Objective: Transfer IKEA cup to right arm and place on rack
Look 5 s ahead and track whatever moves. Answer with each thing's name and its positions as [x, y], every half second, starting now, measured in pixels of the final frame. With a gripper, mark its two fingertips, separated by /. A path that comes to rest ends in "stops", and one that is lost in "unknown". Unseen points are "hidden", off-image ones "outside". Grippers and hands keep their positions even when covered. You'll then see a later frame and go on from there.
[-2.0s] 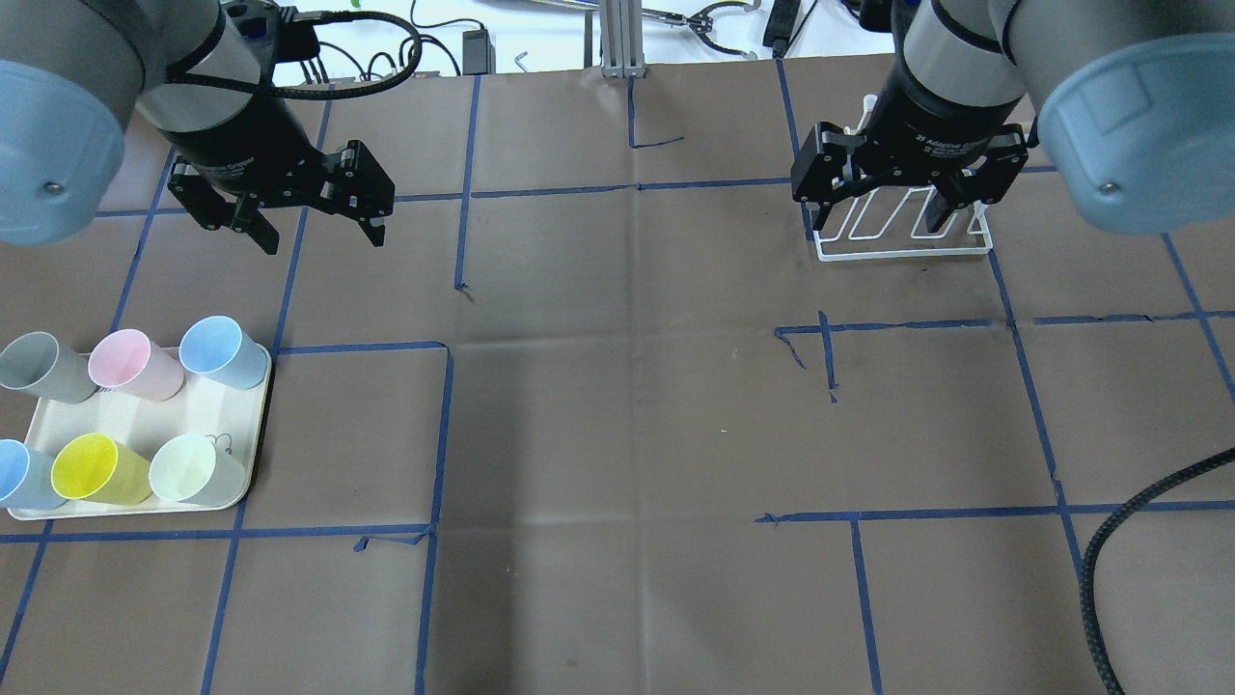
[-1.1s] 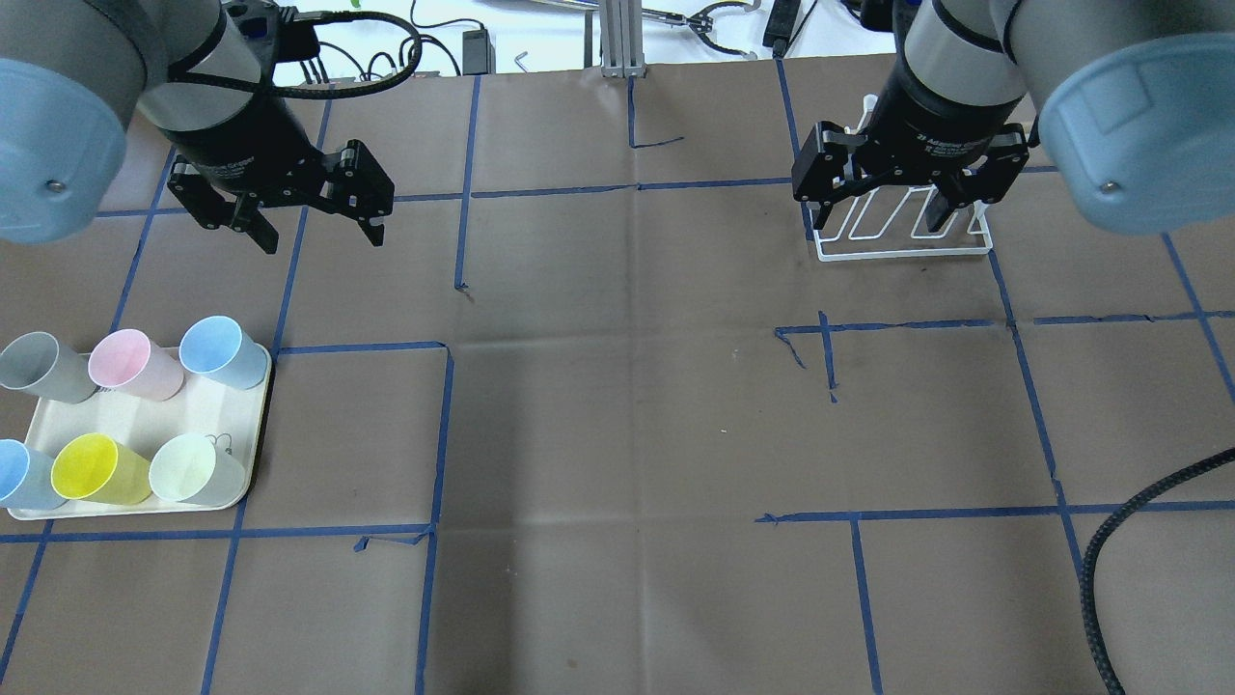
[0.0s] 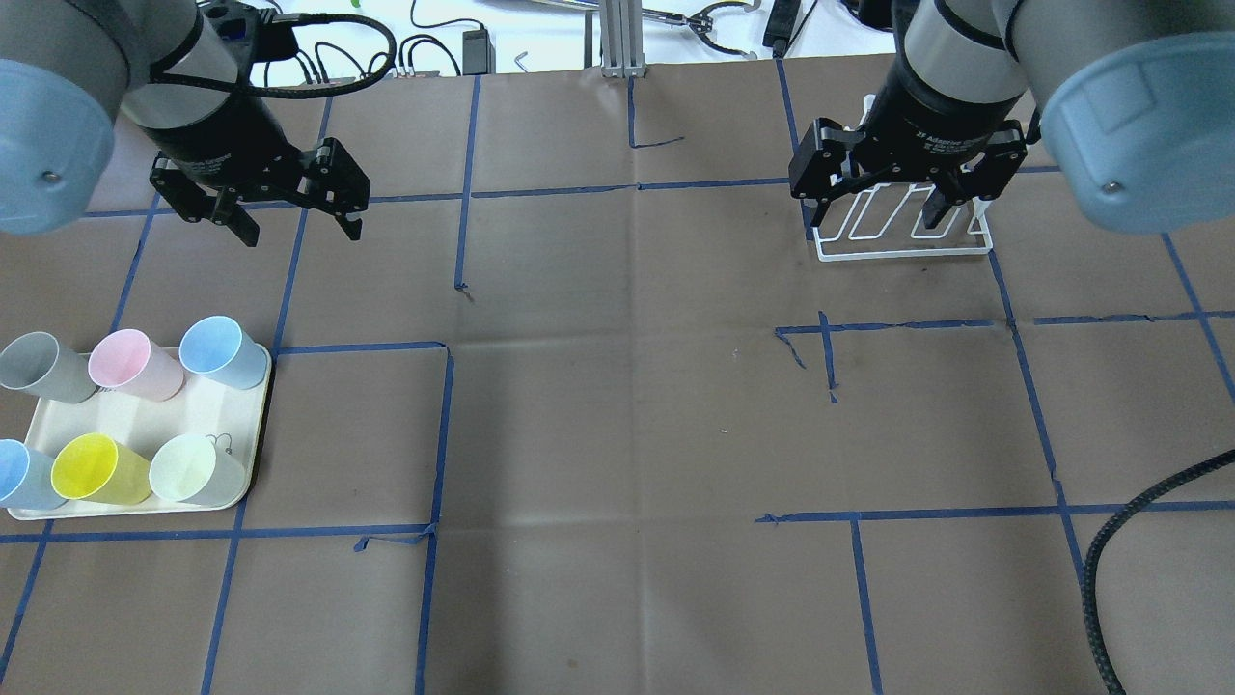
light blue cup: [224, 353] [224, 353] [224, 353] [224, 353] [224, 353] [224, 353] [224, 353] [224, 357] [202, 335] [184, 274] [239, 196]
robot's left gripper: [256, 239]/[350, 233] [142, 236]/[234, 233] [87, 264]/[176, 259] [133, 280]/[214, 276] [175, 308]/[249, 307] [202, 341]/[271, 339] [206, 359]/[273, 356] [219, 356]/[256, 355] [225, 334]/[227, 334] [173, 263]/[175, 263] [263, 180]/[265, 180]
robot's right gripper: [816, 219]/[920, 222] [806, 208]/[907, 211] [754, 192]/[846, 203] [705, 156]/[783, 193] [686, 127]/[738, 192] [702, 105]/[725, 192] stops

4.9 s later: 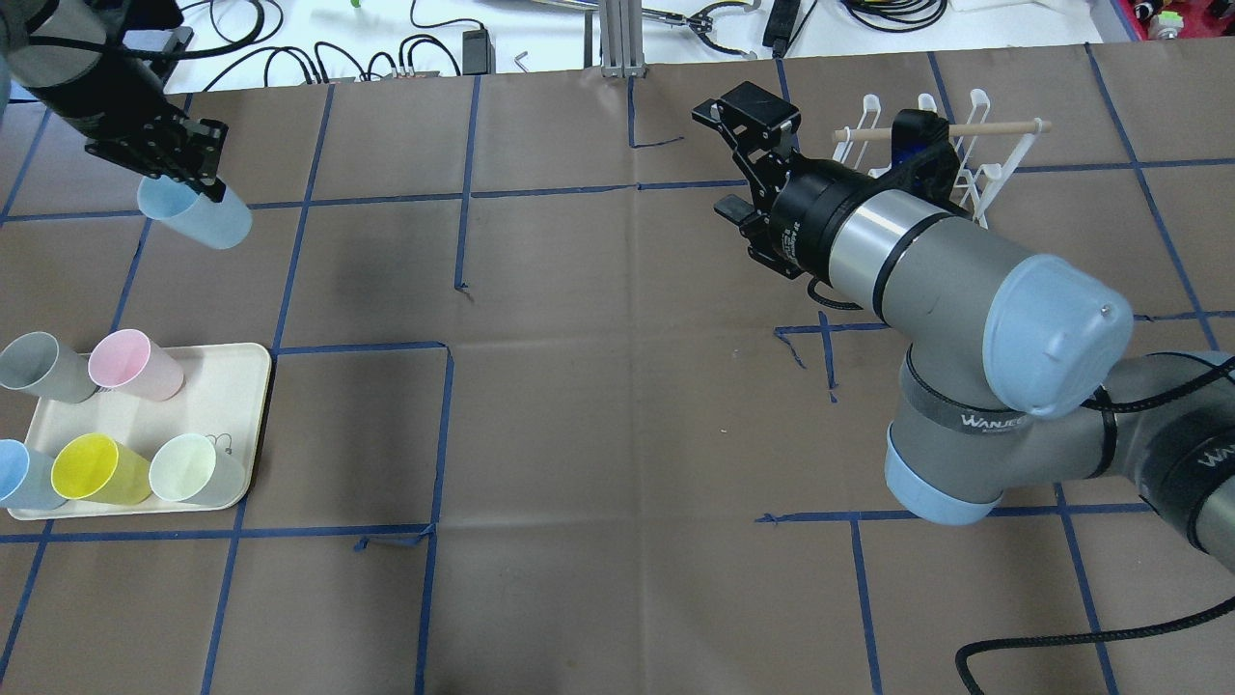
light blue cup: [195, 210] [346, 154] [471, 71] [518, 115] [551, 147] [567, 165] [574, 173] stops
robot's left gripper: [218, 195]/[220, 195] [368, 136]/[369, 136] [474, 77]/[476, 77] [528, 130]/[529, 130] [551, 179]/[552, 180] [568, 195]/[569, 196] stops
robot's right gripper: [702, 112]/[720, 198] [702, 110]/[720, 196] [702, 111]/[720, 197] [703, 111]/[719, 199] [705, 115]/[713, 207] [662, 152]/[673, 243] [645, 154]/[654, 247] [616, 135]/[628, 227] [601, 119]/[615, 209] [585, 121]/[601, 211] [583, 121]/[599, 210]

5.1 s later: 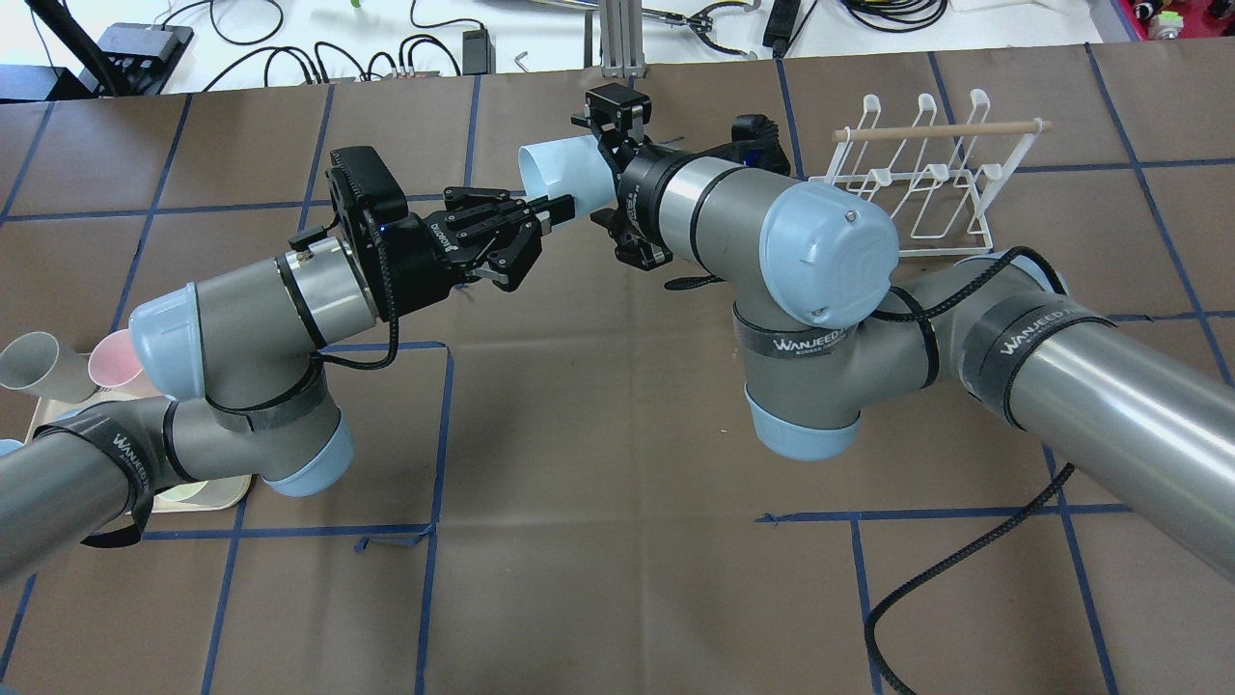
light blue cup: [575, 174] [573, 174] [571, 174] [571, 172] [612, 149] [730, 66] [830, 53] [894, 51] [917, 48] [893, 70] [878, 88]
robot's left gripper: [572, 201]/[573, 202] [571, 200]/[572, 202] [565, 191]/[573, 199] [532, 172]/[571, 208] [437, 147]/[486, 180] [366, 144]/[427, 151] [357, 166]/[429, 160] [313, 203]/[398, 190] [255, 213]/[353, 201] [158, 269]/[255, 266] [77, 376]/[165, 376]
robot's right gripper: [584, 121]/[599, 210] [581, 132]/[594, 199] [580, 134]/[591, 197] [579, 132]/[591, 195] [617, 109]/[625, 171] [744, 15]/[754, 76] outside/[884, 24] outside/[959, 2] outside/[971, 5] [879, 23]/[934, 29] [870, 35]/[923, 41]

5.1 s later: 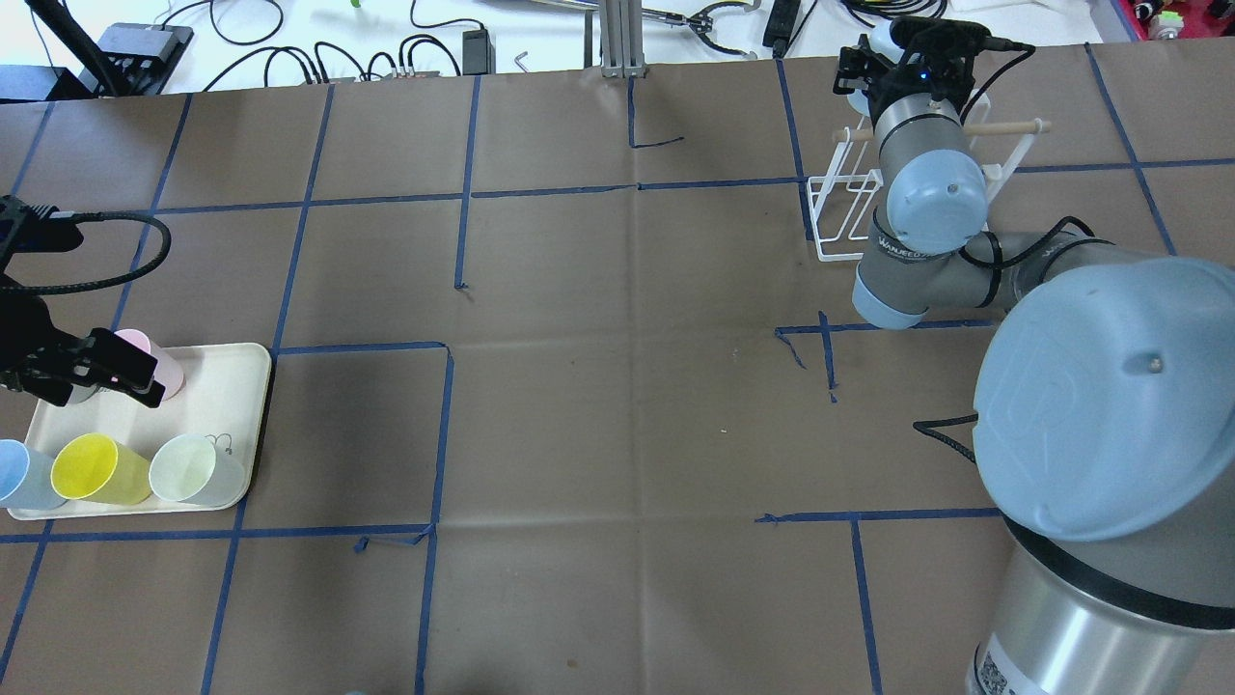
light blue cup: [874, 93] [870, 106] [865, 120] [863, 127] [863, 127] [863, 127] hidden [863, 127] stops
pale greenish-white cup: [197, 471] [197, 471] [197, 471] [197, 471] [192, 469] [165, 436] [142, 331] [234, 180] [389, 95] [470, 66] [526, 110]
robot's left gripper: [72, 396]/[158, 396] [125, 433]/[204, 434] [189, 466]/[261, 467] [193, 472]/[262, 473] [192, 470]/[234, 471] [192, 442]/[193, 442] [140, 311]/[142, 311] [254, 161]/[256, 161] [406, 81]/[407, 81] [477, 50]/[478, 50] [529, 138]/[530, 139]
robot's right gripper: [867, 41]/[919, 46] [854, 62]/[914, 67] [846, 61]/[919, 68] [831, 23]/[912, 28] outside/[839, 3] [674, 32]/[759, 71] [661, 50]/[711, 127] [678, 86]/[701, 170] [680, 88]/[703, 173] [682, 95]/[696, 183] [684, 106]/[678, 199]

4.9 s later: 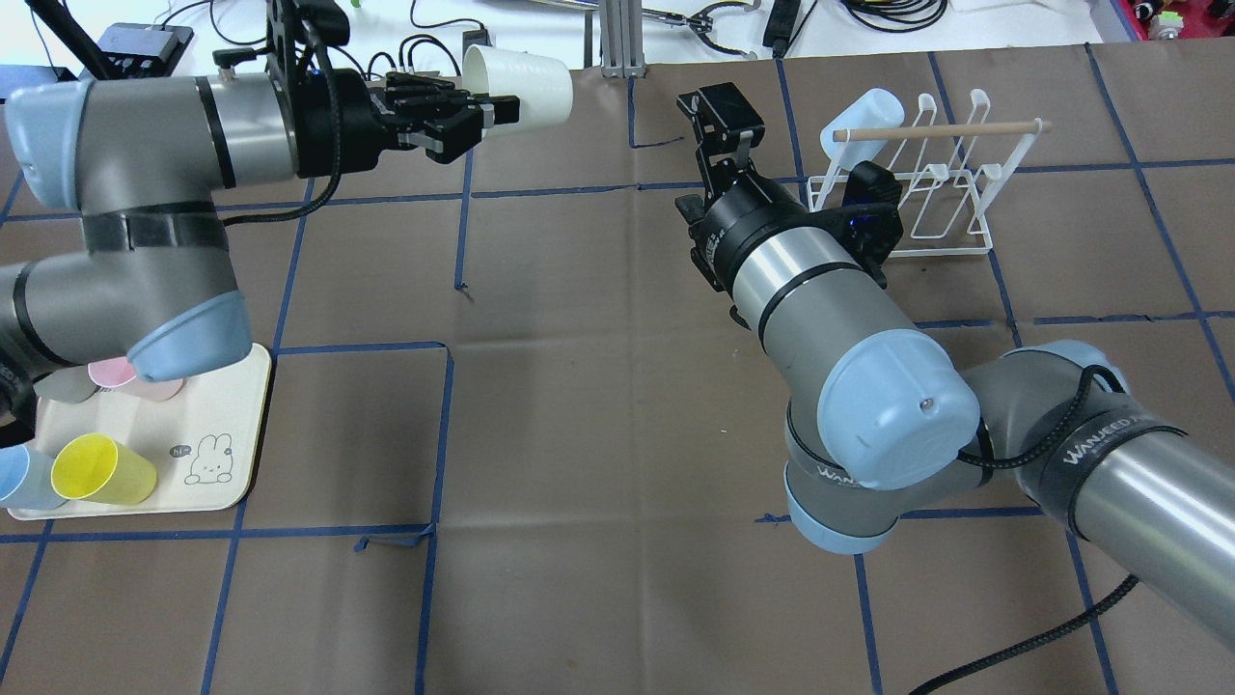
pale greenish-white cup: [517, 89] [548, 163] [579, 193] [591, 201] [594, 203] [592, 202] [592, 201] [591, 199] [590, 197] [590, 192] [602, 174]
robot's left gripper: [517, 106]/[518, 107] [549, 195]/[550, 196] [576, 220]/[577, 221] [593, 229]/[594, 230] [593, 228]/[594, 230] [593, 228]/[594, 229] [592, 228]/[593, 230] [592, 228]/[593, 230] [590, 222]/[596, 230] [578, 208]/[600, 239] [530, 184]/[573, 236]
robot's right gripper: [689, 102]/[686, 194] [650, 130]/[646, 222] [634, 151]/[633, 242] [623, 143]/[622, 237] [618, 147]/[618, 240] [605, 147]/[606, 239] [604, 148]/[605, 234] [602, 155]/[603, 224] [601, 157]/[603, 224] [601, 152]/[602, 219] [628, 122]/[629, 190]

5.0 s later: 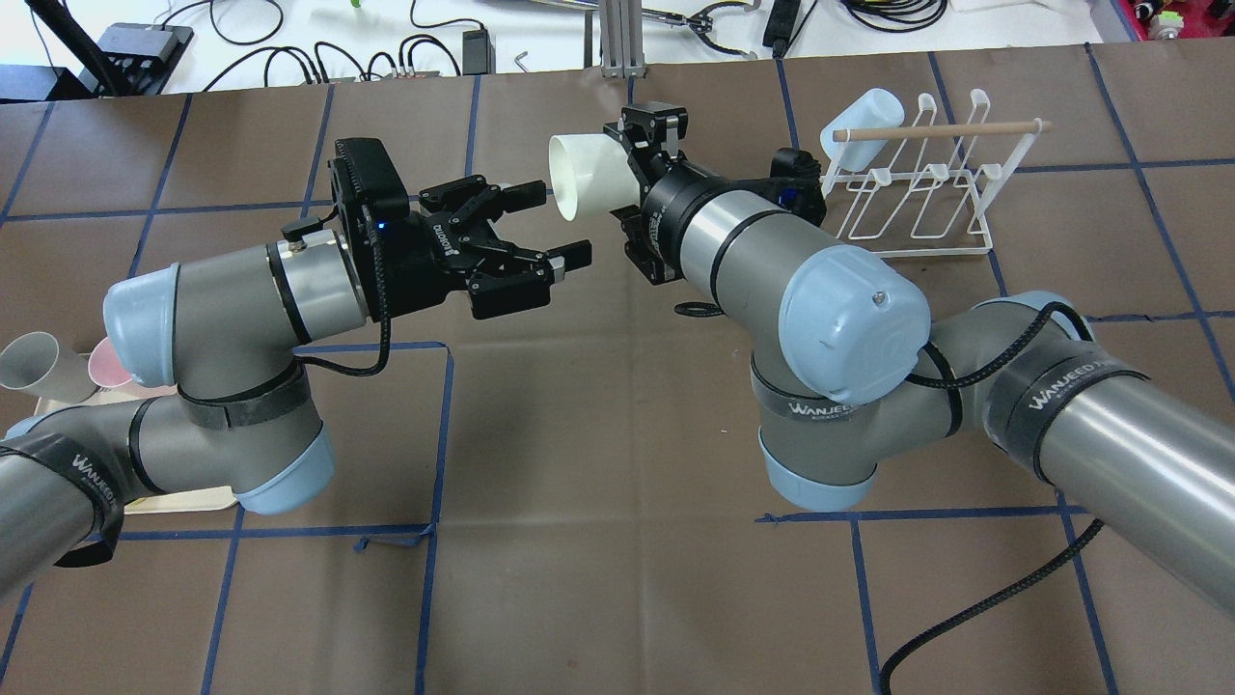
pale greenish-white cup: [602, 174] [687, 129] [776, 108] [892, 103] [935, 85] [962, 68] [988, 52] [998, 56] [986, 89] [969, 124] [969, 124]
robot's left gripper: [530, 184]/[573, 236] [400, 145]/[449, 172] [323, 125]/[384, 117] [335, 202]/[411, 192] [297, 258]/[388, 248] [291, 278]/[387, 267] [293, 268]/[387, 259] [289, 256]/[382, 249] [287, 253]/[381, 247] [287, 253]/[380, 247] [276, 251]/[371, 248]
robot's right gripper: [628, 122]/[629, 190] [705, 85]/[707, 151] [799, 55]/[815, 115] [886, 67]/[927, 106] [950, 18]/[1008, 38] outside outside [998, 19]/[1054, 31] [985, 52]/[1039, 63] [973, 54]/[1048, 69] [965, 45]/[1040, 59]

